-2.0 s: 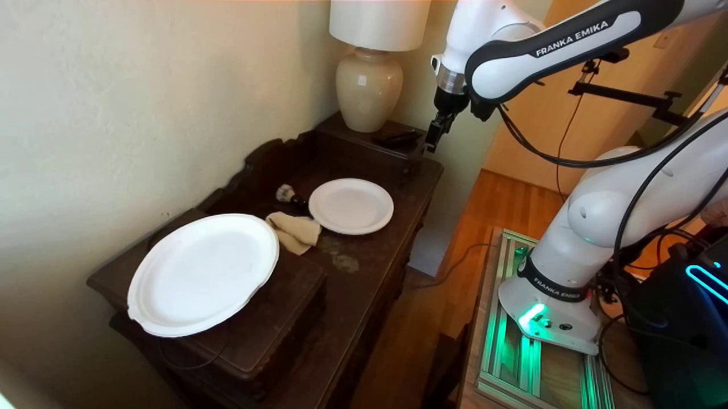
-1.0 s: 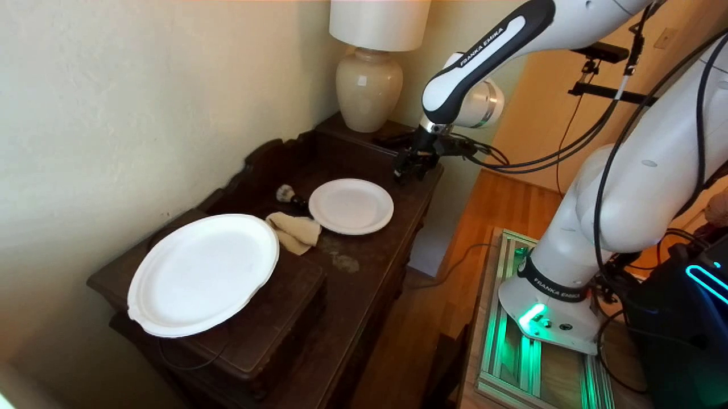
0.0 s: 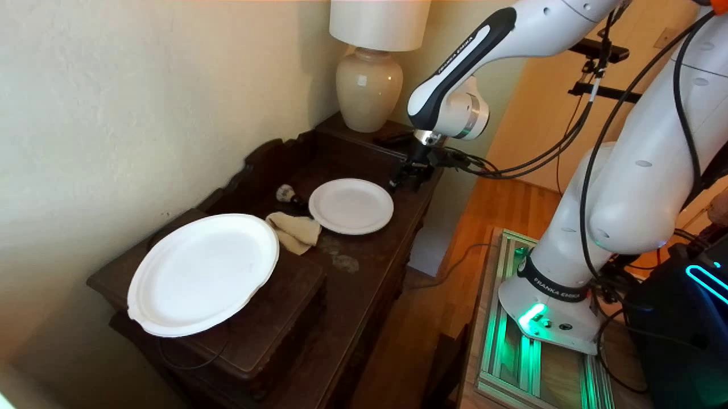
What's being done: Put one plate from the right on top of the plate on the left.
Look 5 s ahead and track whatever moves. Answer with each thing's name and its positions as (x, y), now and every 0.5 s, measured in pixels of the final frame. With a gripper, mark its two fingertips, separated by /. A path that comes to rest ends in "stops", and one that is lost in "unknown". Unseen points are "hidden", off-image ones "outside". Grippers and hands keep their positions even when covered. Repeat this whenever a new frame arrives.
white paper plate: (351, 206) (351, 206) (351, 206) (350, 206) (349, 205) (347, 202) (345, 193) (344, 184) (340, 172) (317, 155) (293, 142)
gripper: (413, 191)/(392, 192) (407, 192)/(388, 192) (392, 196)/(383, 195) (388, 197)/(381, 197) (384, 195)/(380, 195) (382, 191)/(379, 191) (376, 177)/(375, 177) (374, 164)/(373, 164) (371, 146)/(370, 146) (361, 130)/(359, 130) (336, 114)/(336, 112)

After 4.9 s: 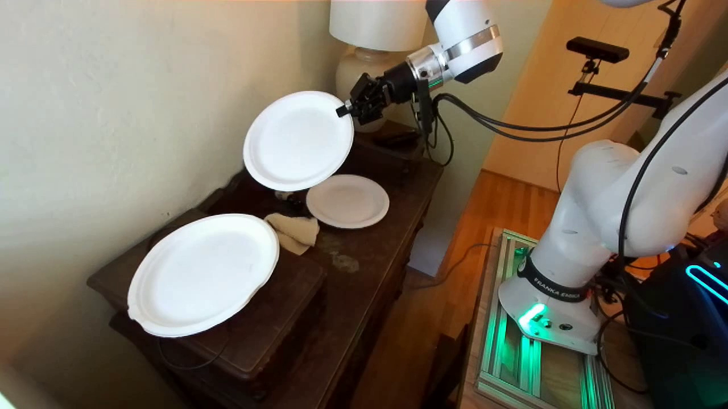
white paper plate: (298, 141) (265, 147) (256, 167) (247, 168) (227, 186) (206, 205) (197, 228) (200, 256) (200, 272) stops
gripper: (339, 116)/(338, 115) (321, 116)/(320, 114) (316, 129)/(315, 127) (311, 131)/(311, 129) (289, 133)/(289, 131) (271, 166)/(270, 163) (256, 184)/(255, 182) (249, 207)/(247, 205) (255, 216)/(253, 215) (263, 221)/(250, 209) (282, 209)/(259, 189)

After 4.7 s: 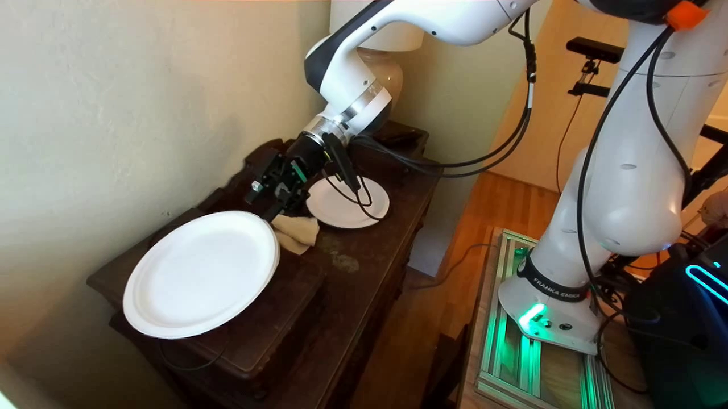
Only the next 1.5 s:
gripper: (269, 221)/(252, 205) (288, 200)/(265, 180) (345, 162)/(327, 156) (404, 113)/(392, 118)

